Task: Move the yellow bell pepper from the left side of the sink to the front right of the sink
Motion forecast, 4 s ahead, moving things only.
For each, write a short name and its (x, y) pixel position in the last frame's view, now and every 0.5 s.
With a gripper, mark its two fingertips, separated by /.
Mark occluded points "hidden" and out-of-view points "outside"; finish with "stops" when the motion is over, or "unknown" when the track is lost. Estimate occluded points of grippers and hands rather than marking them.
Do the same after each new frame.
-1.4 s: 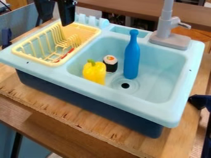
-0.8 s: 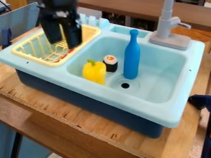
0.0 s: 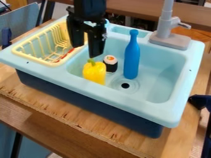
yellow bell pepper: (94, 74) (94, 74) (94, 74) (95, 74) (96, 75) (124, 76) (142, 80) (144, 89) (145, 98)
black robot gripper: (78, 46)/(96, 56) (79, 53)/(96, 62) (85, 58)/(102, 67) (88, 61)/(99, 66) (91, 63)/(97, 66) (120, 61)/(125, 64) (138, 65)/(144, 67) (140, 75)/(146, 79) (142, 85)/(148, 90)

